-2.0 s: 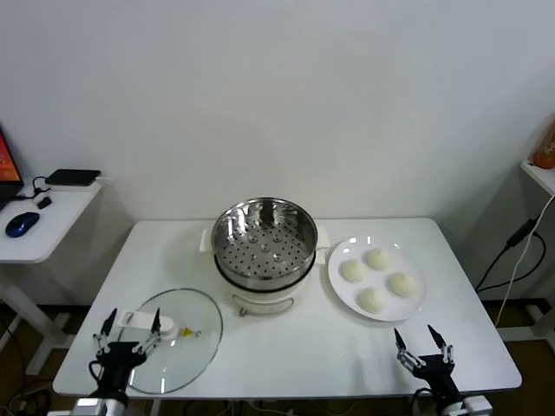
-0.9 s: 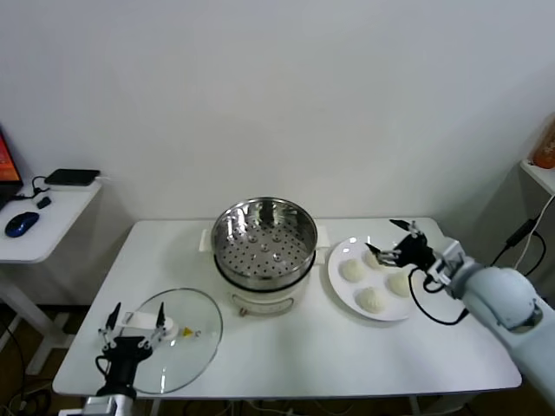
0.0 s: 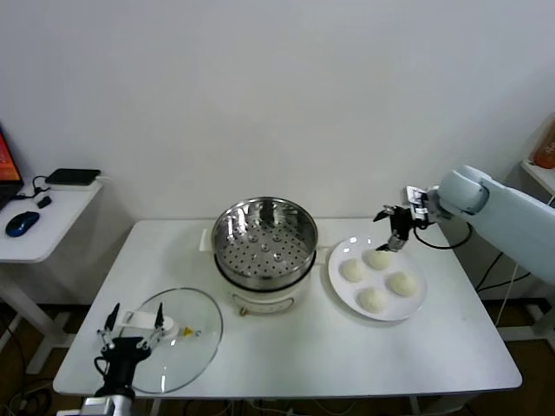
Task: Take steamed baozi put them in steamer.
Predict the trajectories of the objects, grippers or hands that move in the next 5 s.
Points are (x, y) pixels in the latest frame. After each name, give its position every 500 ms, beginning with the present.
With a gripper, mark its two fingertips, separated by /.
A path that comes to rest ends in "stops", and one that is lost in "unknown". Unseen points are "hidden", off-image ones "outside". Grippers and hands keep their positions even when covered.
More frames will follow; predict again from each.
white baozi: (377, 258) (377, 258) (377, 258) (377, 258) (377, 258) (377, 256) (376, 251) (376, 245) (364, 227) (334, 189) (296, 192)
robot's left gripper: (118, 301)/(160, 301) (113, 297)/(155, 296) (111, 296)/(153, 295) (110, 297)/(153, 296) (110, 299)/(152, 298) (110, 300)/(152, 299) (110, 301)/(152, 300) (108, 303)/(150, 302) (106, 305)/(149, 303) (103, 305)/(147, 303) (100, 303)/(144, 301)
robot's right gripper: (378, 221)/(379, 250) (392, 219)/(399, 246) (388, 232)/(396, 257) (381, 241)/(389, 266) (377, 243)/(384, 268) (374, 245)/(381, 269) (375, 248)/(380, 267) (375, 242)/(381, 261) (366, 219)/(375, 238) (328, 179)/(342, 197) (280, 180)/(298, 196)

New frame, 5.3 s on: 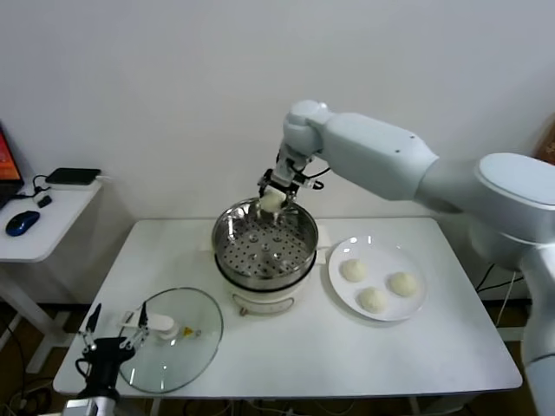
white baozi: (272, 200) (271, 210) (269, 220) stops
robot's right gripper: (262, 195)/(283, 207) (256, 210)/(277, 217) (260, 218)/(281, 222) (259, 223)/(282, 227) (257, 219)/(286, 223) (271, 194)/(301, 204) (332, 177)/(352, 202) (366, 207)/(377, 234) (362, 240)/(369, 265) (357, 250)/(362, 275) (355, 254)/(359, 279)

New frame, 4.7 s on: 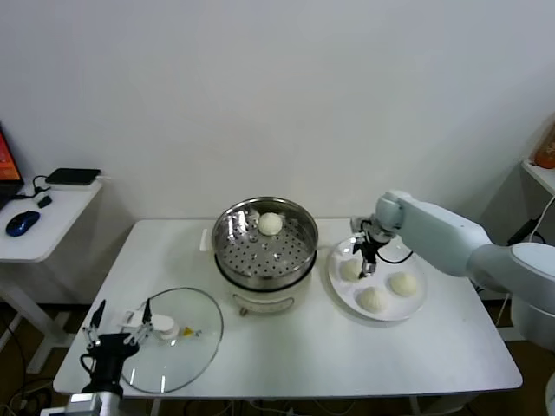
white baozi: (353, 270) (353, 270) (353, 269) (354, 264) (348, 237) (323, 199) (274, 199) (245, 225) (240, 236) stops
robot's left gripper: (103, 297)/(147, 295) (103, 297)/(147, 294) (103, 298)/(147, 296) (102, 298)/(146, 296) (97, 302)/(141, 299) (97, 305)/(142, 302) (97, 303)/(142, 301) (95, 298)/(141, 296) stops
robot's right gripper: (356, 252)/(361, 277) (354, 256)/(358, 281) (354, 259)/(357, 281) (355, 257)/(357, 277) (349, 229)/(352, 250) (328, 184)/(331, 206) (276, 185)/(279, 208) (242, 217)/(245, 240) (241, 225)/(243, 247) (244, 223)/(245, 245) (241, 227)/(243, 250)

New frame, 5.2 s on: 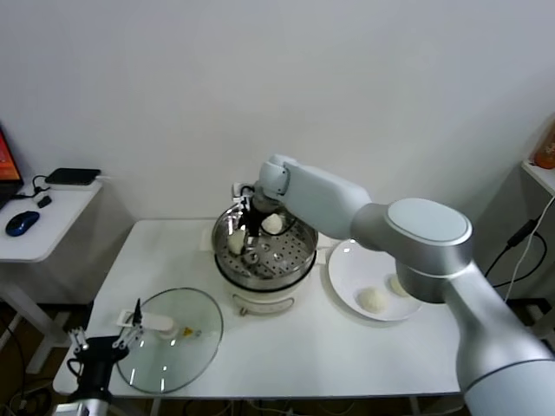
white baozi: (372, 300) (372, 300) (372, 300) (372, 300) (372, 300) (372, 300) (372, 300) (372, 300) (373, 294) (374, 285) (355, 234)
robot's left gripper: (90, 299)/(137, 296) (90, 298)/(136, 296) (93, 294)/(139, 292) (94, 290)/(140, 288) (97, 291)/(144, 290) (98, 291)/(144, 290) stops
robot's right gripper: (241, 226)/(243, 252) (247, 220)/(250, 247) (280, 197)/(288, 226) (354, 202)/(366, 232) (384, 244)/(396, 273) (378, 268)/(389, 295) (371, 278)/(382, 305) (370, 284)/(380, 311) (369, 288)/(377, 309) (369, 280)/(377, 300) (354, 229)/(369, 247)

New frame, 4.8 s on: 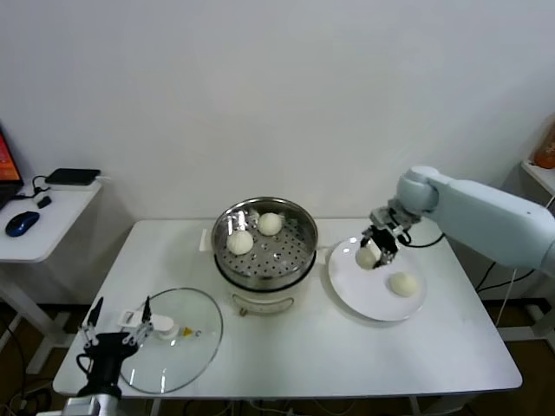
white baozi: (369, 257) (334, 199) (286, 210) (268, 243) (265, 262) stops
robot's left gripper: (100, 295)/(146, 293) (101, 293)/(147, 292) (98, 290)/(144, 289) (98, 292)/(145, 291) (101, 295)/(147, 294) (101, 295)/(147, 294) (102, 297)/(147, 295) (102, 295)/(148, 294) (105, 297)/(151, 297) (111, 292)/(156, 292) (113, 291)/(158, 292)
robot's right gripper: (364, 254)/(376, 274) (328, 195)/(350, 210) (278, 202)/(305, 206) (257, 240)/(282, 240) (255, 261)/(279, 260) (253, 269)/(278, 267) (248, 269)/(281, 267) (251, 249)/(285, 248) (294, 197)/(326, 214) (382, 189)/(395, 219) (417, 235)/(421, 264)

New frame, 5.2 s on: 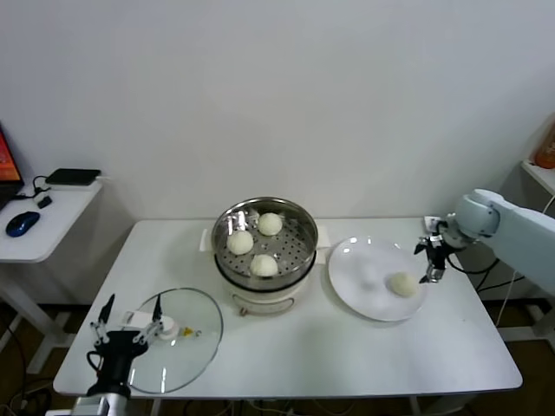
white baozi: (402, 283) (402, 283) (402, 283) (402, 281) (401, 278) (378, 238) (341, 207) (305, 209) (301, 221) (296, 234) (293, 242)
robot's right gripper: (418, 249)/(421, 278) (411, 263)/(414, 290) (404, 270)/(407, 296) (403, 271)/(405, 295) (403, 271)/(405, 291) (385, 235)/(386, 256) (349, 194)/(352, 216) (306, 196)/(310, 218) (292, 221)/(297, 242) (291, 229)/(295, 250) (292, 230)/(296, 252)

